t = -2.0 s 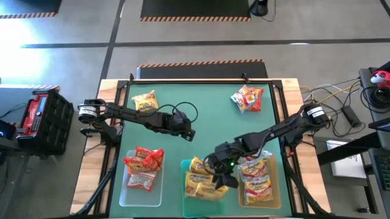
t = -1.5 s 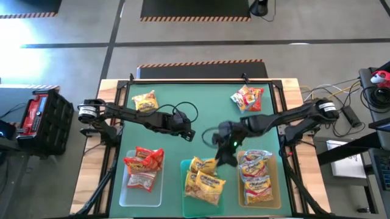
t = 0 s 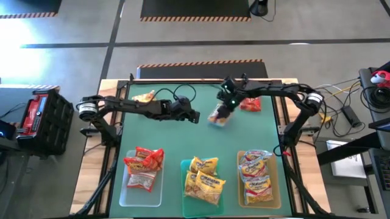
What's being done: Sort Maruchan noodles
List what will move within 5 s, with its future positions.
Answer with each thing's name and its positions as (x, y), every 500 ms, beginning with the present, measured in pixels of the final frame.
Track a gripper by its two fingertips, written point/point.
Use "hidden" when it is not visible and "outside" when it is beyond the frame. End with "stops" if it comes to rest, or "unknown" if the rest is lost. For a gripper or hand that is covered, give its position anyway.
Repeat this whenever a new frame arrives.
pink and yellow noodle packet: (220, 116) (216, 118) (213, 121) (212, 123) (210, 125) (208, 126) stops
robot's left gripper: (191, 112)/(196, 114) (195, 118)/(199, 120) (195, 119)/(199, 121) (196, 123)/(200, 125) (205, 126)/(209, 127) (202, 131)/(206, 133) (196, 133)/(201, 135) stops
robot's right gripper: (217, 118)/(220, 115) (219, 115)/(221, 110) (219, 128)/(221, 125) (207, 128)/(208, 125) (216, 123)/(219, 120) (219, 125)/(222, 122) (213, 119)/(216, 115) (210, 123)/(213, 120) (210, 121)/(213, 118) (213, 122)/(216, 119) (213, 115)/(216, 113)

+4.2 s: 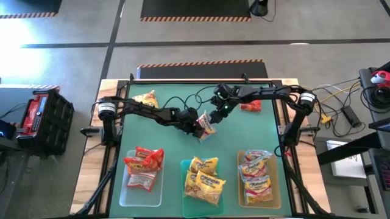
pink and yellow noodle packet: (205, 126) (205, 126) (205, 126) (205, 126) (205, 126) (205, 126) (205, 125) (206, 126) (213, 132) (234, 155) (254, 180)
robot's left gripper: (195, 133)/(199, 135) (195, 133)/(199, 135) (195, 133)/(199, 135) (195, 133)/(199, 135) (195, 132)/(199, 134) (195, 132)/(199, 134) (196, 128)/(200, 130) (180, 120)/(185, 122) (178, 117)/(183, 118) (179, 122)/(184, 123) (180, 129)/(185, 132)
robot's right gripper: (210, 123)/(213, 120) (213, 116)/(217, 113) (212, 119)/(216, 116) (206, 119)/(211, 116) (203, 123)/(208, 119) (202, 126)/(207, 122) (204, 124)/(206, 123) (207, 122)/(207, 122) (215, 130)/(215, 129) (235, 148)/(235, 147) (259, 181)/(259, 180)

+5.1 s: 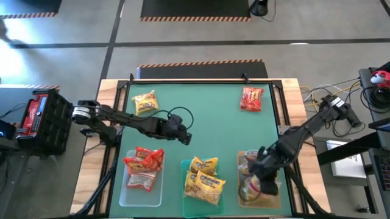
yellow Maruchan noodle packet: (146, 103) (146, 103) (146, 103) (146, 103) (146, 103) (148, 104) (151, 106) (167, 109) (167, 109) (167, 109) (188, 112)
robot's left gripper: (180, 131)/(185, 133) (180, 131)/(185, 134) (180, 130)/(185, 133) (166, 114)/(171, 116) (143, 96)/(148, 99) (139, 103)/(145, 105) (148, 111)/(154, 112) (192, 99)/(196, 99) (164, 100)/(168, 104) (160, 108)/(165, 111) (185, 106)/(190, 107)
robot's right gripper: (263, 185)/(263, 184) (266, 192)/(266, 187) (244, 156)/(246, 150) (238, 125)/(240, 120) (239, 118)/(240, 112) (241, 113)/(241, 107) (238, 109)/(239, 103) stops

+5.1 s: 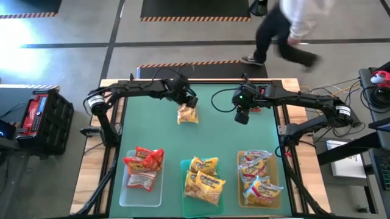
yellow Maruchan noodle packet: (188, 112) (188, 112) (188, 112) (200, 111) (203, 111) (199, 111) (195, 111) (195, 108) stops
robot's left gripper: (189, 103)/(194, 105) (180, 112)/(184, 114) (176, 115)/(181, 116) (194, 113)/(198, 114) (195, 107)/(199, 110) (195, 112)/(199, 114) (188, 114)/(192, 117) (190, 110)/(193, 114) (188, 112)/(192, 115) stops
robot's right gripper: (237, 108)/(239, 103) (237, 108)/(239, 103) (230, 102)/(233, 97) (232, 103)/(235, 97) (232, 103)/(235, 98) (231, 101)/(235, 96) (219, 92)/(223, 89) (201, 105)/(206, 101) (198, 103)/(204, 98) (200, 100)/(206, 95) (196, 104)/(203, 100)

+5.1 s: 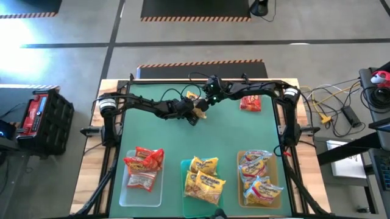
yellow Maruchan noodle packet: (196, 106) (197, 106) (199, 107) (204, 108) (207, 126) (207, 154) (206, 179) (205, 190) (204, 200) stops
robot's left gripper: (189, 114)/(193, 117) (190, 114)/(194, 117) (190, 113)/(195, 115) (183, 113)/(188, 114) (174, 116)/(180, 118) (166, 122)/(171, 125) (167, 125)/(171, 129) (166, 128)/(170, 132) stops
robot's right gripper: (196, 106)/(202, 101) (194, 106)/(199, 102) (196, 106)/(199, 104) (203, 107)/(205, 105) (209, 116)/(210, 113) (209, 148)/(210, 144) (208, 183)/(209, 178) (202, 194)/(203, 189) (206, 199)/(206, 192) (206, 184)/(205, 177) (221, 146)/(222, 139)

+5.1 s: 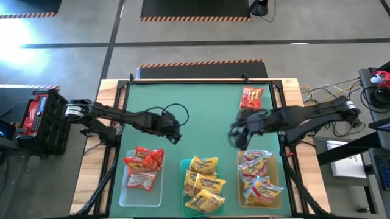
red noodle packet: (252, 99) (252, 99) (252, 99) (251, 99) (230, 114) (219, 123) stops
robot's left gripper: (167, 128)/(172, 132) (177, 115)/(183, 117) (181, 107)/(186, 109) (176, 108)/(181, 111) (174, 109)/(179, 112) (187, 111)/(191, 113) (203, 121)/(207, 123) (210, 123)/(214, 124) (209, 125)/(213, 126) (205, 125)/(209, 126) (210, 122)/(214, 123)
robot's right gripper: (226, 135)/(229, 128) (254, 104)/(260, 101) (251, 100)/(258, 99) (248, 100)/(254, 98) (235, 113)/(238, 109) (219, 118)/(219, 115) (226, 122)/(227, 120) stops

